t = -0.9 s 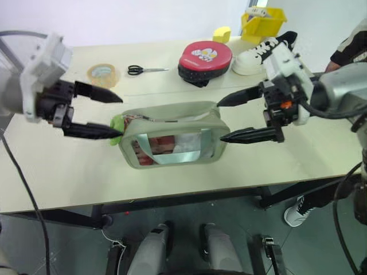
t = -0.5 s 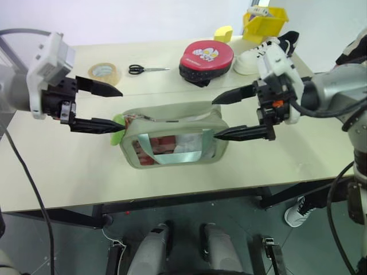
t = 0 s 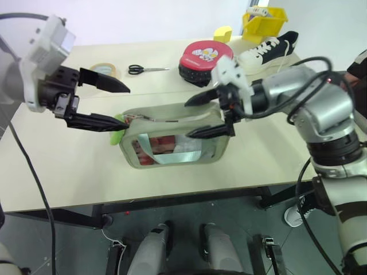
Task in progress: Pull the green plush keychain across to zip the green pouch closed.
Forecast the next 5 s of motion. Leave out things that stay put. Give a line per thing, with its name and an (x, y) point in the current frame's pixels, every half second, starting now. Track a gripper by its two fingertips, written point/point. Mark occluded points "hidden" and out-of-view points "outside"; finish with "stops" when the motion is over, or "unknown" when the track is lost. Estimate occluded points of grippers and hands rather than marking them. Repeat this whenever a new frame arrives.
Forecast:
green zip pouch: (174, 135) (175, 136) (175, 121) (176, 106) (174, 96) (176, 107) (177, 114) stops
green plush keychain: (118, 129) (119, 131) (121, 114) (124, 97) (124, 84) (126, 95) (126, 104) (127, 104) (128, 103) (149, 81) (156, 80)
left gripper: (131, 91)/(130, 127) (132, 96)/(132, 130) (131, 91)/(132, 125) (130, 86)/(132, 120) (130, 82)/(132, 116) (131, 81)/(134, 114) (108, 77)/(117, 107) (115, 95)/(126, 119) (125, 101)/(133, 114) (148, 81)/(153, 87) (140, 80)/(146, 93)
right gripper: (184, 105)/(185, 135) (188, 123)/(185, 132) (188, 108)/(184, 117) (187, 92)/(184, 101) (185, 81)/(182, 89) (185, 82)/(184, 106) (207, 78)/(207, 111) (209, 99)/(206, 110) (207, 105)/(204, 112) stops

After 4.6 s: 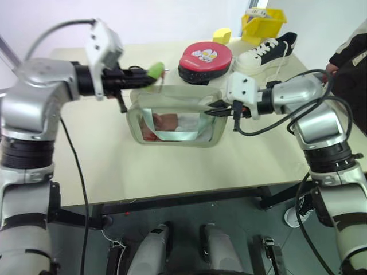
green plush keychain: (154, 75) (156, 82) (158, 88) (159, 89) (160, 90) (162, 90) (163, 91) (162, 91) (164, 90) (222, 77) (225, 93)
left gripper: (154, 76)/(157, 80) (136, 81)/(143, 96) (119, 87)/(128, 112) (130, 96)/(141, 118) (133, 105)/(140, 114) (134, 107)/(140, 113) (135, 108)/(141, 113) (134, 107)/(140, 112) (135, 107)/(140, 112) (137, 108)/(143, 113) (139, 108)/(145, 113)
right gripper: (207, 105)/(204, 112) (206, 105)/(203, 112) (204, 104)/(201, 112) (204, 104)/(201, 112) (205, 103)/(201, 111) (198, 86)/(194, 103) (186, 58)/(181, 90) (168, 78)/(163, 105) (174, 82)/(171, 92) (231, 74)/(228, 81) (229, 99)/(228, 104)

